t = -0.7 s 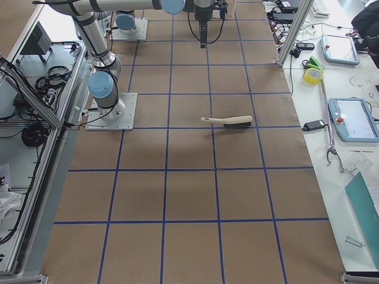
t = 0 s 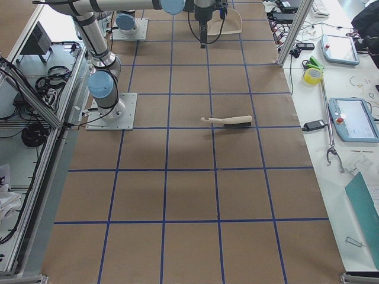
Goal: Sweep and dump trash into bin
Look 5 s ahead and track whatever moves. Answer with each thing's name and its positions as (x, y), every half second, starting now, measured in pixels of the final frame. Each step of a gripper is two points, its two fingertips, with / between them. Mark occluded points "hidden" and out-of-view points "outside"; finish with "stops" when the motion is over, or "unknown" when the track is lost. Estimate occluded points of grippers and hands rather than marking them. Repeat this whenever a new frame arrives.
beige dustpan: (225, 21) (228, 26) (228, 30) (227, 32) stops
robot's left gripper: (222, 5)/(227, 4) (225, 12)/(229, 11) (224, 15)/(229, 15) (223, 18)/(227, 18) (222, 20)/(226, 19) (222, 20)/(226, 19) (222, 20)/(227, 19) (221, 17)/(230, 17) (224, 9)/(234, 9) outside/(229, 1) outside

